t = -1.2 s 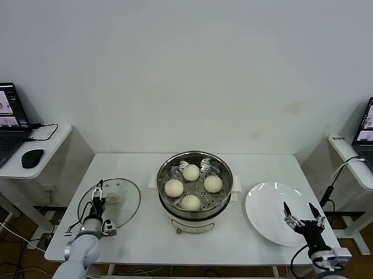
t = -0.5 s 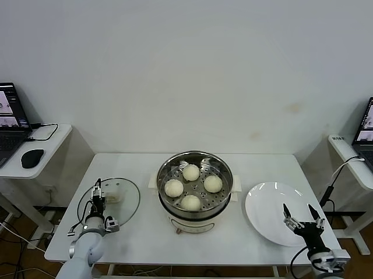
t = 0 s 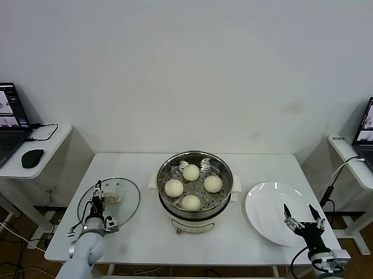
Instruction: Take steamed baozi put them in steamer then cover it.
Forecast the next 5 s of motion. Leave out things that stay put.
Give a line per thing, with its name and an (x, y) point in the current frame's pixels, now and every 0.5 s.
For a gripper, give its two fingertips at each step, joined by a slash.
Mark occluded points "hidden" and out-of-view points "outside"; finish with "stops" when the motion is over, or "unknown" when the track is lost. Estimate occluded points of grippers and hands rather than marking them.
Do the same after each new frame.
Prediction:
glass lid with cream handle: (109, 203) (107, 203) (100, 204) (98, 195) (117, 184) (149, 176) (184, 174) (194, 177) (195, 179) stops
robot's left gripper: (101, 180)/(104, 191) (102, 188)/(103, 191) (97, 187)/(97, 188) (90, 179)/(91, 180) (98, 162)/(99, 163) (139, 155)/(139, 157) (177, 152)/(177, 153) (191, 155)/(191, 157) (193, 156)/(193, 158) (193, 159)/(193, 161) (193, 161)/(193, 163)
robot's right gripper: (312, 207)/(289, 205) (313, 206)/(289, 204) (315, 203)/(291, 200) (310, 199)/(287, 196) (310, 200)/(286, 197) (315, 204)/(291, 200) (316, 204)/(292, 200) (313, 205)/(290, 201) stops

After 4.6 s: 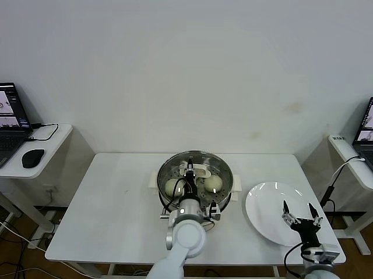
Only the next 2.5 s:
robot's left gripper: (193, 160)/(193, 161) (193, 161)/(194, 164) (198, 157)/(200, 171) (183, 155)/(190, 174) (133, 170)/(156, 184) (114, 208)/(140, 215)
robot's right gripper: (312, 205)/(288, 201) (312, 206)/(288, 202) (313, 206)/(289, 202) (310, 206)/(286, 203) (293, 205)/(270, 205) (285, 216)/(261, 217)

